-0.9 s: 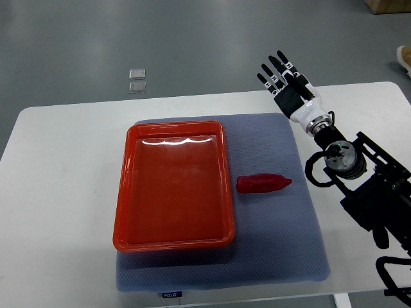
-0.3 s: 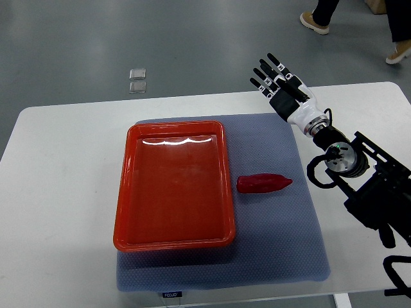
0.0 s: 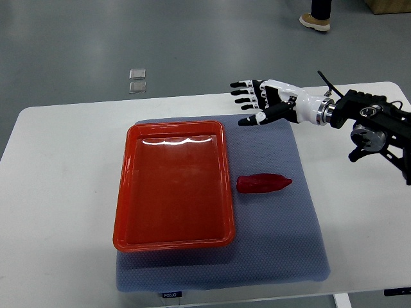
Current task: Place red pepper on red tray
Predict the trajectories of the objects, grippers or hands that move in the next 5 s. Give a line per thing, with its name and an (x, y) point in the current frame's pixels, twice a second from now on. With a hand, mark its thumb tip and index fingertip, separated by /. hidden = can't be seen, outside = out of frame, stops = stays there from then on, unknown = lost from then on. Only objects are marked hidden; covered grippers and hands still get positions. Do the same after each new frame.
red pepper: (263, 184) (263, 184) (263, 184) (263, 184) (263, 184) (263, 184) (262, 182) (231, 172) (200, 162) (169, 164) (164, 178)
black and white robot hand: (239, 123)/(231, 85) (275, 175)/(242, 146) (269, 191)/(239, 160) (266, 194)/(240, 161) (267, 199)/(243, 167) (265, 194)/(250, 173) (268, 189)/(253, 174) (237, 178)/(223, 164) (206, 168)/(192, 153) (174, 169)/(161, 153) (173, 186)/(153, 162)

